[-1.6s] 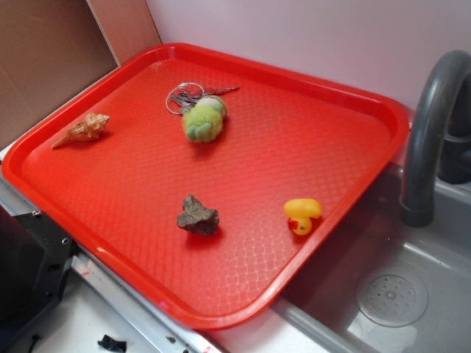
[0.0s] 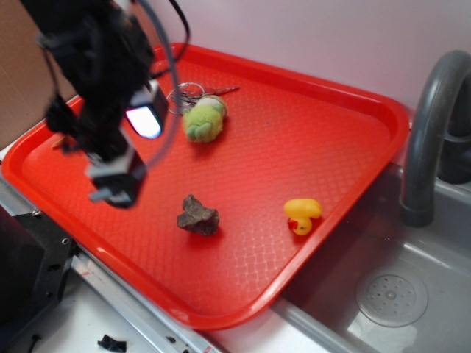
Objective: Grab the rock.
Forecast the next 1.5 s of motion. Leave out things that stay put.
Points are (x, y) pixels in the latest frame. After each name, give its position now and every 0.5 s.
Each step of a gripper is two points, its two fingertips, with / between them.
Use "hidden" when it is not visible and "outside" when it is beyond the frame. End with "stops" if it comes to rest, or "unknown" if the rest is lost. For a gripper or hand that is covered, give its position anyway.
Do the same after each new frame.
robot's right gripper: (164, 134)/(144, 186) (199, 176)/(187, 230) (205, 203)/(196, 254) (202, 207)/(197, 251)

